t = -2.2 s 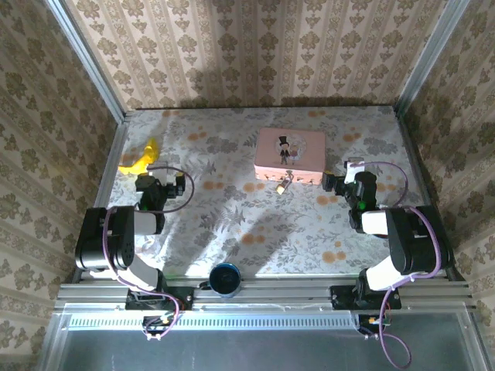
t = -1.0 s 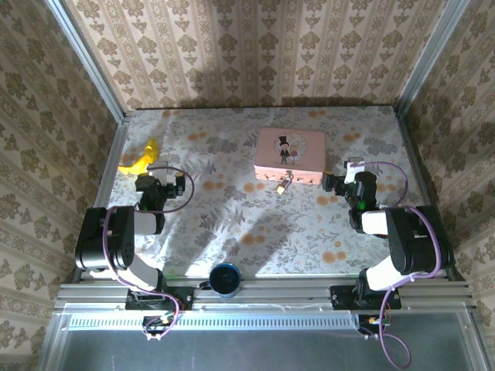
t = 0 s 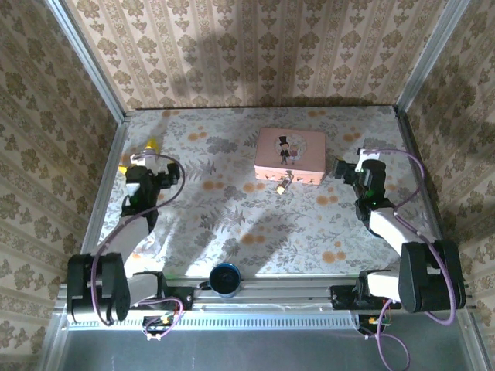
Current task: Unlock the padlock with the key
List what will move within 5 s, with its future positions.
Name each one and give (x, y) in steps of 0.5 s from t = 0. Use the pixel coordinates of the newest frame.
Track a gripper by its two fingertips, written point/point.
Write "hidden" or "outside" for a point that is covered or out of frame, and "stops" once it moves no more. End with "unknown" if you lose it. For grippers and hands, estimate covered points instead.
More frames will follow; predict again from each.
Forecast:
robot's left gripper: (143, 165)/(171, 162) (182, 199)/(209, 195) (182, 214)/(199, 209) (195, 214)/(204, 212) (196, 213)/(200, 212) (199, 213)/(202, 212) (202, 214)/(206, 212) (204, 214)/(204, 214) (212, 200)/(212, 200) (231, 175)/(232, 175) (242, 169)/(243, 169)
robot's right gripper: (341, 159)/(370, 163) (348, 167)/(377, 174) (330, 171)/(359, 175) (326, 173)/(356, 177) (326, 172)/(355, 177) (322, 171)/(352, 174) (322, 170)/(352, 174) (322, 170)/(351, 174) (315, 171)/(344, 174) (290, 171)/(307, 167) (265, 184)/(275, 177)

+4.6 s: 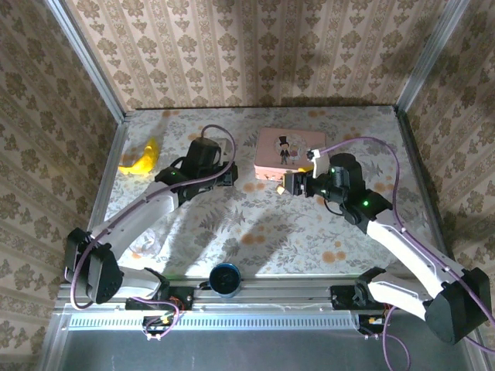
robot's left gripper: (235, 172)/(236, 172) (243, 168)/(243, 168) (246, 169)/(246, 169) (246, 168)/(247, 168) (247, 168)/(247, 168) (235, 164)/(244, 164) (241, 167)/(249, 173) (258, 177)/(260, 185) (271, 180)/(272, 188) (268, 183)/(269, 189) (269, 185)/(269, 185)
robot's right gripper: (284, 176)/(299, 171) (262, 186)/(271, 179) (250, 185)/(259, 176) (245, 182)/(253, 174) (245, 178)/(246, 178) (254, 177)/(255, 177) (263, 177)/(264, 176) (272, 196)/(273, 196) (271, 196)/(271, 195) (270, 194)/(271, 194) (269, 191)/(270, 191)

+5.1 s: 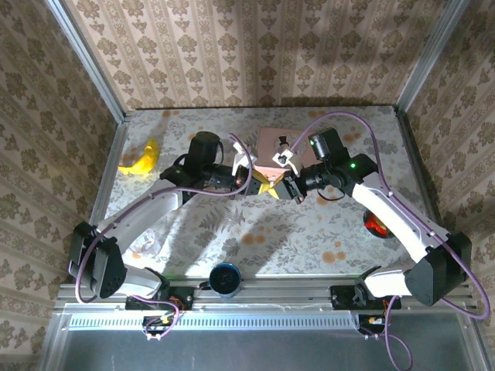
small silver key: (271, 182) (267, 184) (282, 175) (284, 160) (285, 159) (282, 158) (280, 159) (279, 159) stops
robot's left gripper: (269, 186)/(269, 186) (261, 182)/(262, 183) (278, 173)/(278, 174) (280, 163)/(280, 163) (282, 166)/(283, 166) (277, 164)/(277, 164) (274, 162)/(274, 163) stops
robot's right gripper: (270, 192)/(270, 191) (268, 190)/(274, 181) (285, 162)/(296, 162) (296, 157)/(304, 162) (289, 154)/(295, 158) (284, 151)/(288, 154) (280, 154)/(283, 156) (278, 156)/(280, 157) (274, 157)/(276, 158) stops

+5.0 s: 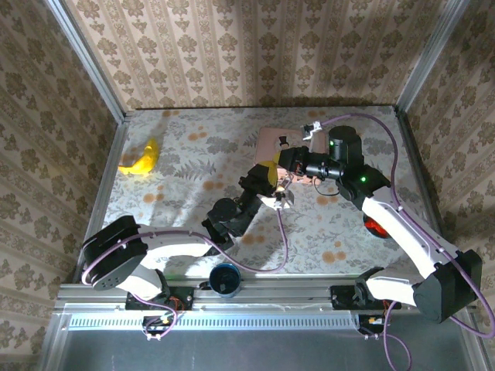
small silver key: (276, 160) (276, 159) (277, 158) (278, 157) hidden hidden hidden (259, 203) (261, 202) hidden (259, 195)
robot's left gripper: (272, 162)/(274, 165) (263, 163)/(278, 188) (215, 145)/(240, 163) (244, 154)/(254, 161) (220, 158)/(241, 161) (177, 174)/(203, 165) (163, 181)/(189, 169) (165, 183)/(190, 172) (165, 183)/(190, 172) (171, 187)/(196, 177) (184, 188)/(206, 181)
robot's right gripper: (274, 158)/(274, 159) (278, 153)/(278, 153) (279, 150)/(280, 150) (280, 151)/(281, 151) (293, 176)/(294, 176) (267, 197)/(275, 193) (265, 201)/(274, 193) (268, 199)/(275, 193) (272, 198)/(273, 198) (268, 203)/(268, 203) (264, 202)/(265, 202)

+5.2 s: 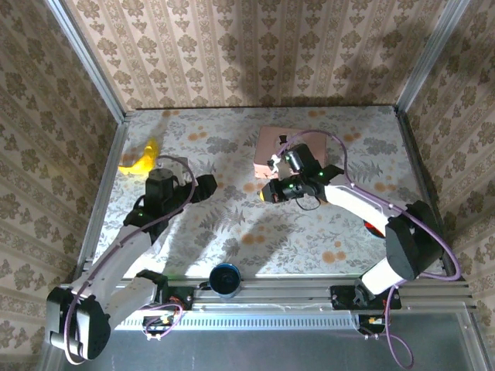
small silver key: (259, 195) (255, 176) (260, 172) (261, 171) (261, 172) (260, 172) (255, 175) (256, 184) (256, 187) stops
robot's left gripper: (196, 183)/(214, 179) (230, 183)/(237, 184) (250, 182)/(256, 184) (260, 177)/(264, 180) (262, 175)/(264, 176) (262, 175)/(263, 175) (248, 178)/(249, 178) (247, 186)/(247, 186) (251, 194)/(251, 194) stops
robot's right gripper: (262, 196)/(263, 196) (259, 175)/(259, 175) (264, 171)/(264, 171) (265, 170)/(265, 170) (263, 171)/(264, 171) (262, 171)/(266, 172) (264, 168)/(274, 169) (265, 180)/(270, 174) (261, 187)/(263, 181) (257, 189)/(258, 185) (257, 186)/(258, 186)

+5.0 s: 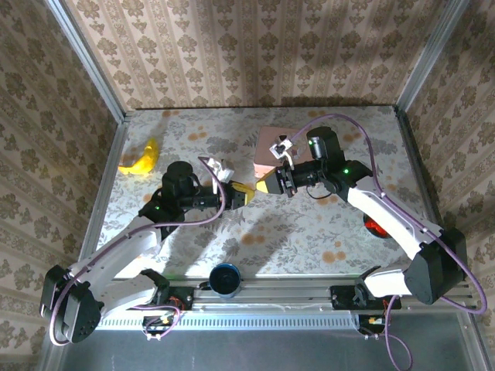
small silver key: (254, 189) (261, 175) (266, 175) (264, 176) stops
robot's left gripper: (253, 193)/(253, 193) (234, 174)/(243, 186) (264, 177)/(270, 190) (240, 162)/(247, 174) (252, 177)/(254, 186) (254, 176)/(256, 185) (257, 174)/(259, 181) (258, 174)/(259, 179) (259, 174)/(260, 179) (259, 175)/(259, 176) (256, 172)/(256, 172)
robot's right gripper: (257, 186)/(258, 186) (265, 172)/(266, 172) (270, 171)/(270, 171) (269, 173)/(269, 173) (265, 175)/(266, 175) (265, 174)/(265, 175) (264, 175)/(264, 176) (264, 175)/(264, 176) (264, 175)/(264, 176) (264, 175)/(264, 175) (262, 168)/(268, 180)

